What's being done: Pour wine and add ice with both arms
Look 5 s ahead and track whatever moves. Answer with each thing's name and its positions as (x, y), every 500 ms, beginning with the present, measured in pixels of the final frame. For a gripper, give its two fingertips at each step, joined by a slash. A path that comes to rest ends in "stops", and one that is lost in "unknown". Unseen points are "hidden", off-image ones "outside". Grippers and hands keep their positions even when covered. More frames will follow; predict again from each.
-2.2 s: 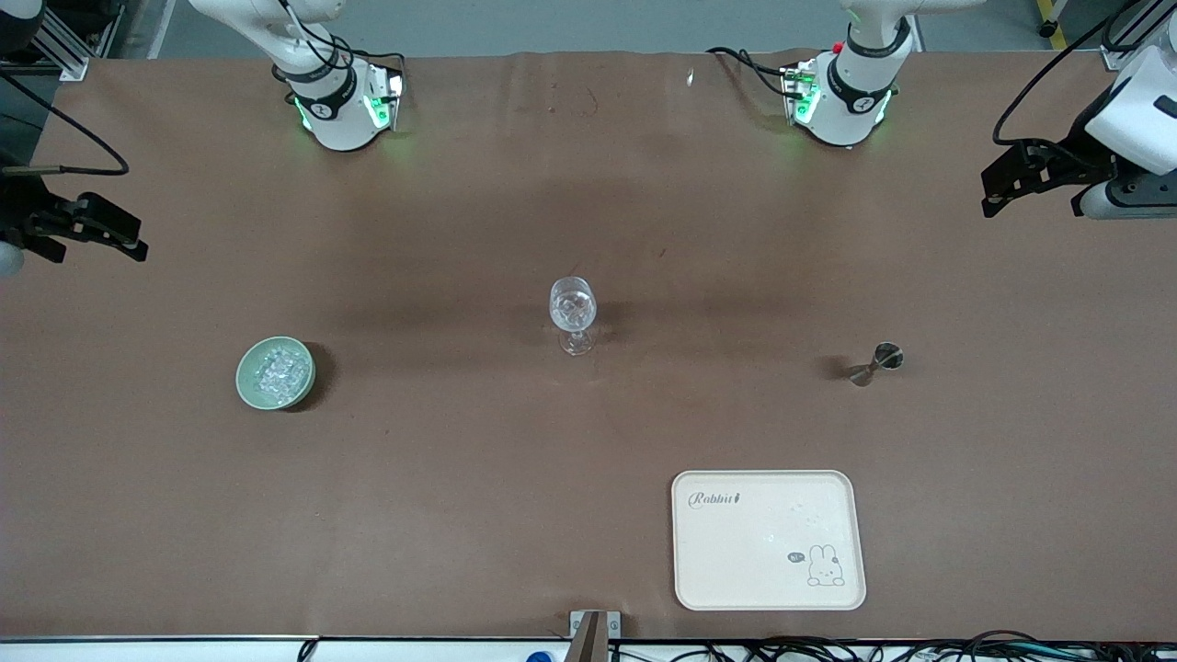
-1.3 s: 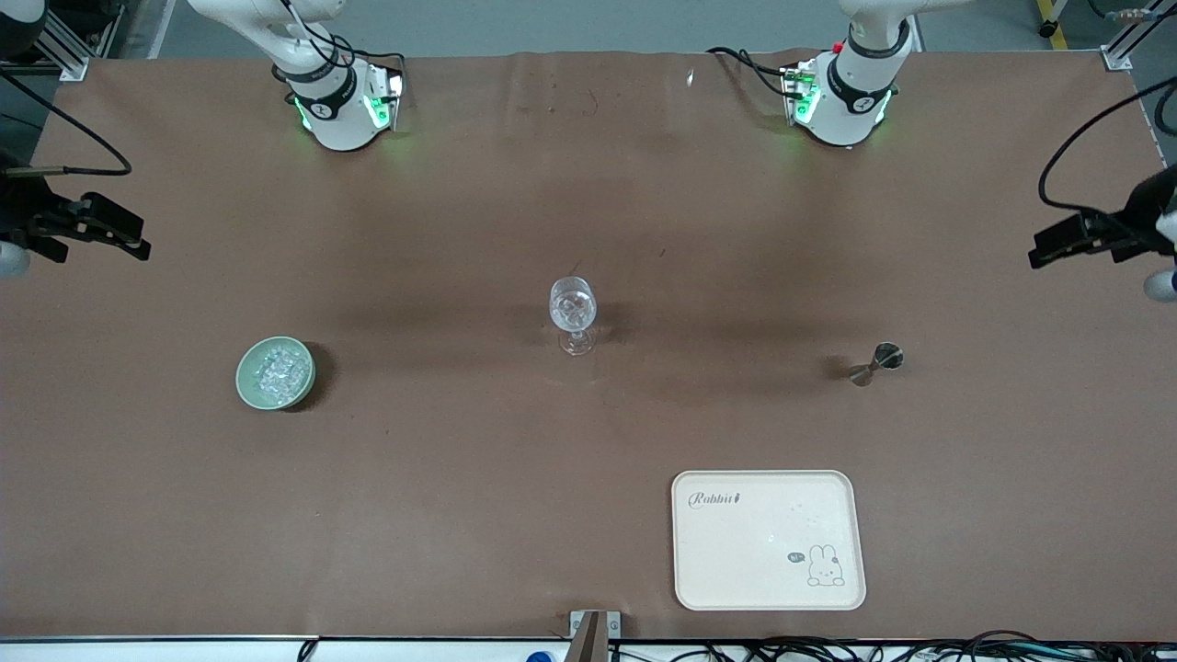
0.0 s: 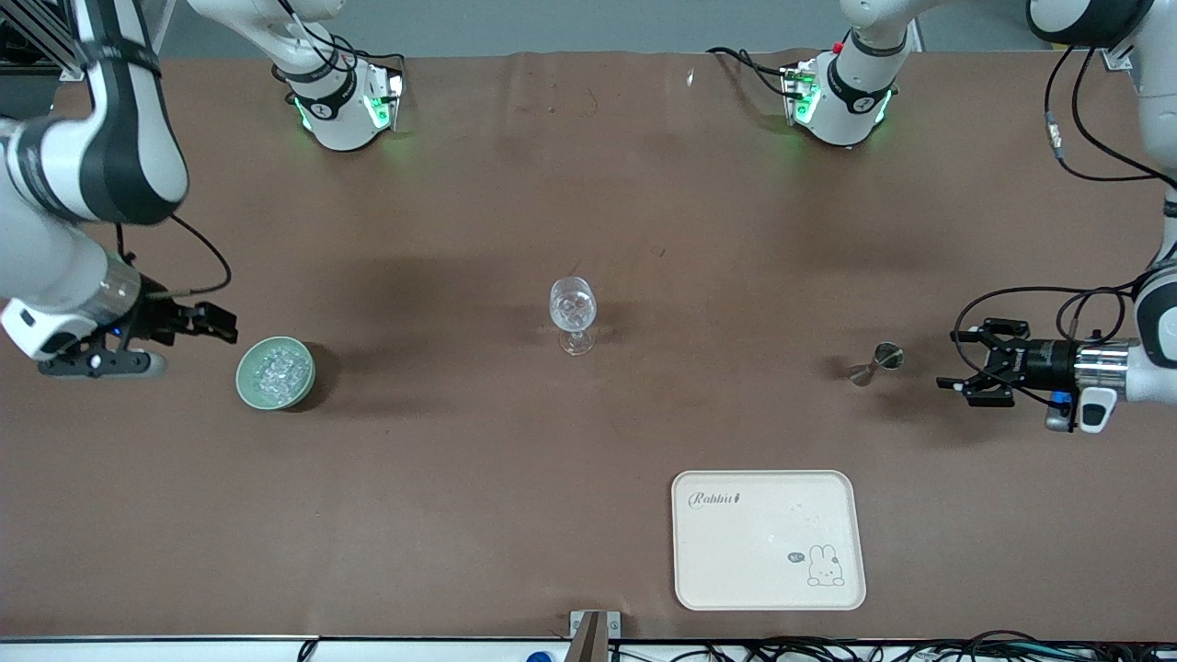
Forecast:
metal jigger: (877, 364) (877, 364) (877, 364) (877, 364) (877, 364) (877, 364) (877, 364) (875, 362) (870, 360) (859, 360) (844, 358)
clear ice cube: (289, 370) (289, 370) (289, 370) (289, 370) (281, 369) (221, 353) (113, 297) (101, 260) (95, 237) (104, 242) (117, 245)
robot's left gripper: (940, 381)/(951, 338) (921, 392)/(926, 347) (902, 393)/(904, 351) (888, 386)/(891, 345) (876, 383)/(879, 347) (871, 380)/(873, 349) (868, 377)/(870, 350) (866, 372)/(868, 354) (863, 367)/(865, 357) (855, 367)/(856, 357) (836, 367)/(837, 357)
robot's right gripper: (171, 337)/(230, 335) (220, 372)/(267, 372) (249, 370)/(288, 371) (261, 370)/(293, 371) (270, 370)/(282, 371) (207, 355)/(222, 356) (101, 292)/(120, 293) (76, 245)/(96, 246) (81, 231)/(101, 232) (88, 235)/(108, 236) (102, 239)/(122, 239)

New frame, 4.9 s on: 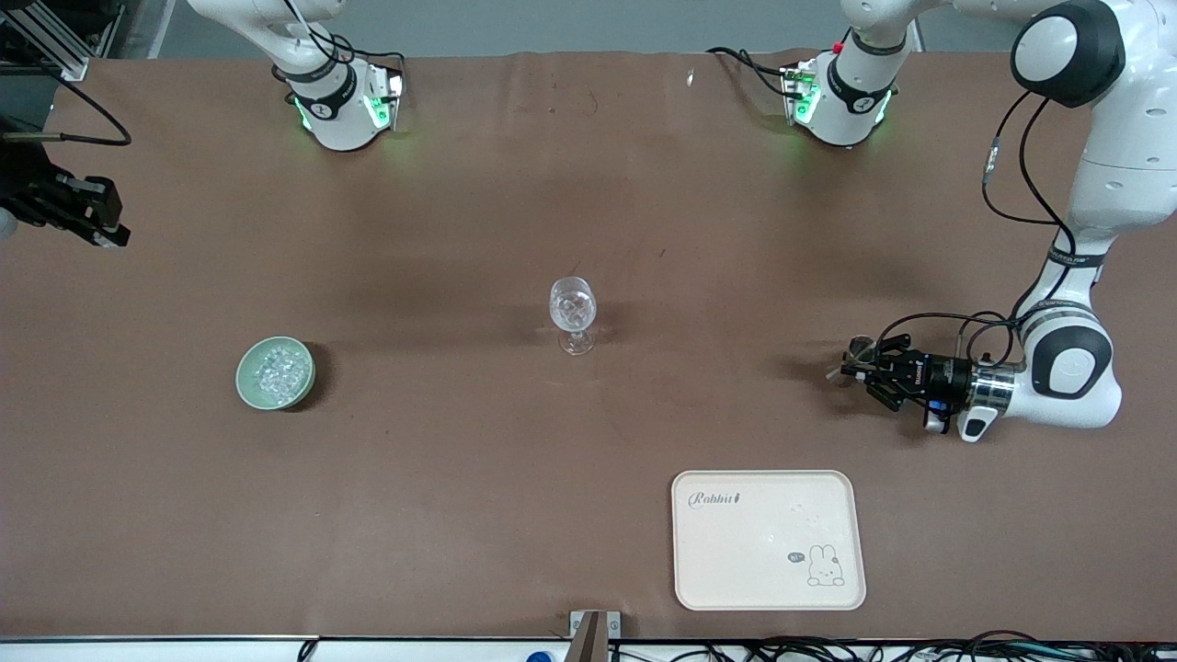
metal jigger: (850, 359) (828, 358) (802, 356) (758, 353) (715, 350) (680, 335) (649, 315) (617, 296) (601, 286) (594, 282) (590, 281)
robot's left gripper: (842, 368)/(843, 357) (818, 366)/(820, 355) (794, 368)/(796, 357) (750, 376)/(752, 364) (703, 367)/(705, 354) (667, 346)/(669, 333) (637, 324)/(640, 311) (618, 308)/(620, 296) (615, 303)/(617, 291) (610, 300)/(611, 288) (605, 298)/(606, 286)

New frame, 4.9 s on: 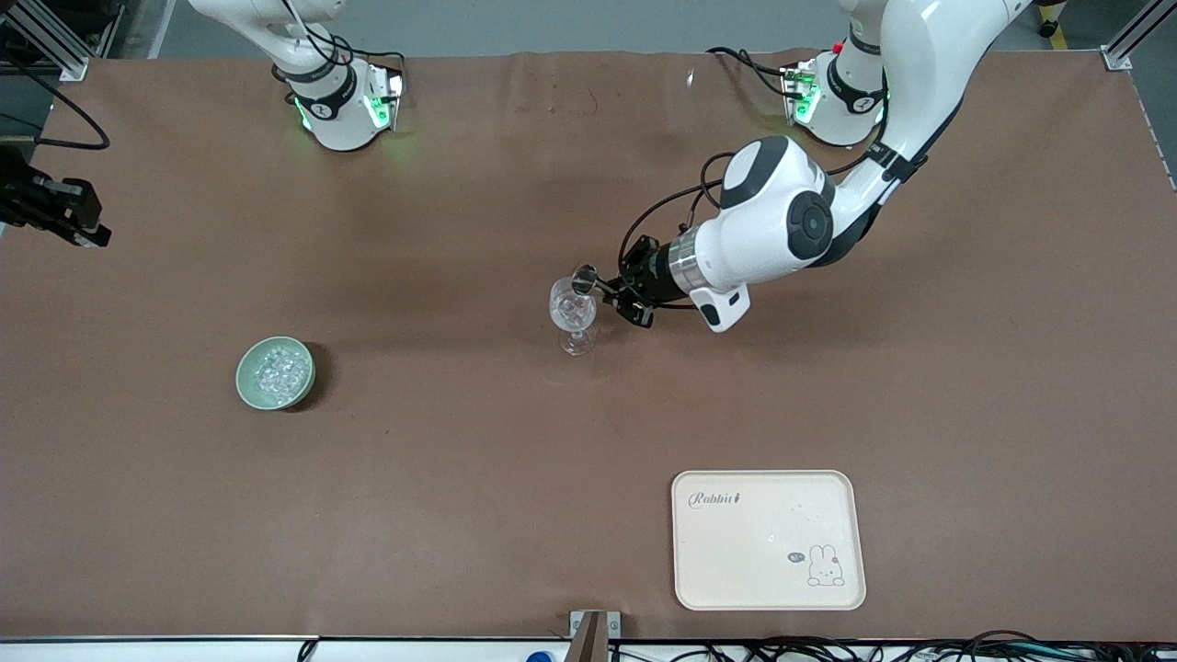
metal jigger: (590, 281) (589, 282) (590, 286) (593, 290) (627, 320) (700, 393) (761, 457) (790, 484) (809, 503) stops
clear ice cube: (97, 245) (98, 245) (100, 245) (114, 245) (213, 274) (388, 310) (517, 320) (557, 307) (583, 298) (583, 298) hidden
robot's left gripper: (607, 299)/(608, 287) (607, 299)/(608, 287) (607, 302)/(608, 290) (597, 302)/(599, 290) (631, 334)/(633, 321) (702, 407)/(700, 393) (772, 484)/(768, 469) (808, 515)/(802, 502) (802, 513)/(797, 501) stops
robot's right gripper: (85, 239)/(105, 239) (86, 238)/(106, 238) (87, 237)/(107, 237) (97, 238)/(117, 238) (188, 264)/(207, 264) (385, 320)/(401, 322) (503, 321)/(519, 324) (547, 303)/(562, 307) (567, 288)/(582, 291) (557, 286)/(588, 293) (520, 301)/(575, 315)

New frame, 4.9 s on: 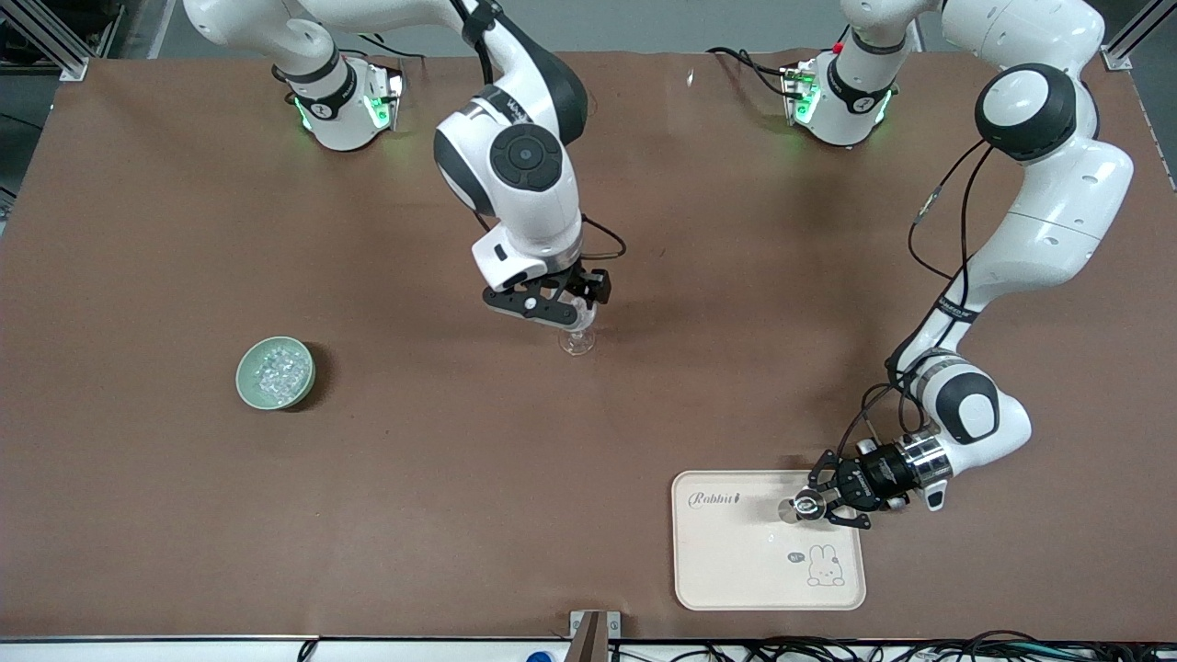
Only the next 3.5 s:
robot's left gripper: (799, 518)/(793, 507) (802, 521)/(795, 506) (844, 543)/(817, 493) (914, 495)/(913, 444) (981, 430)/(1018, 392) (1009, 331)/(1083, 319) (979, 237)/(1059, 234) (977, 195)/(1058, 191)
robot's right gripper: (535, 290)/(588, 303) (414, 336)/(476, 346) (220, 338)/(287, 348) (68, 258)/(144, 265) outside/(72, 211) outside/(80, 228) (7, 237)/(88, 239) (16, 239)/(96, 240)

